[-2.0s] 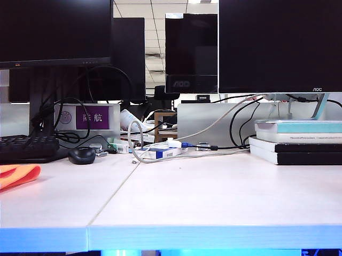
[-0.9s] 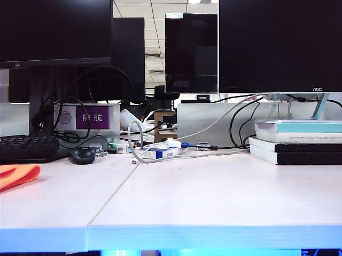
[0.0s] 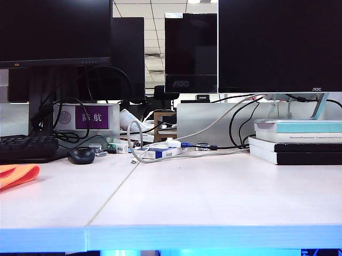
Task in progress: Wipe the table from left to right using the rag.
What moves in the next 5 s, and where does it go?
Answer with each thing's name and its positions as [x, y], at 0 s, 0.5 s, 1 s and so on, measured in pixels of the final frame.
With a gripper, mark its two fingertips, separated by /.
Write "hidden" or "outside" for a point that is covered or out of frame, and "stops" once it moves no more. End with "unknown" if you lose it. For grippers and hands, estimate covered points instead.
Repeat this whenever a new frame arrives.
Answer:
orange rag: [16, 175] [16, 175] [16, 175] [16, 175] [16, 175] [17, 176] [21, 177] [31, 179] [44, 181] [54, 182] [72, 184]
robot's left gripper: outside outside outside outside outside outside outside [25, 192]/[25, 192] [54, 193]/[54, 193] [59, 194]/[59, 194] [77, 197]/[78, 197]

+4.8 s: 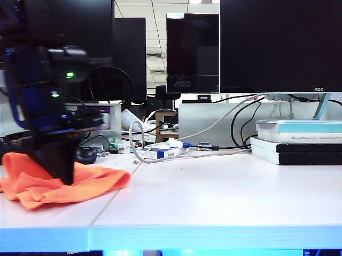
orange rag: [61, 182] [94, 186] [130, 187] [154, 187] [184, 186] [224, 187] [244, 189] [259, 189] [277, 190] [290, 190] [305, 190]
robot's left gripper: [70, 196]/[70, 196] [104, 196]/[104, 196] [142, 197]/[143, 197] [161, 197]/[162, 197] [189, 193]/[190, 193] [225, 196]/[226, 196] [250, 197]/[251, 197] [262, 198]/[262, 198] [279, 199]/[279, 199] [299, 200]/[299, 200] [324, 199]/[325, 199]
robot's right gripper: outside outside outside outside [329, 3]/[330, 3] outside outside stops

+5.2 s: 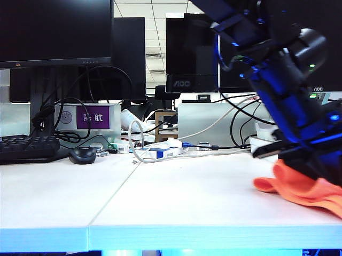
orange rag: [311, 189] [321, 189] [326, 187] [329, 186] [330, 186] [331, 181] [331, 174] [324, 168] [317, 163] stops
robot's left gripper: outside outside outside outside outside outside outside outside [339, 30]/outside outside outside

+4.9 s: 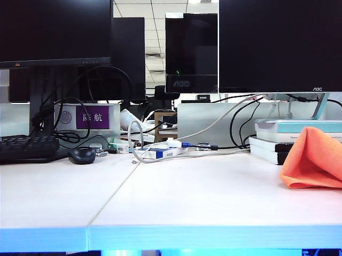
robot's right gripper: outside [333, 83]/[334, 84] outside outside outside outside outside outside outside outside outside

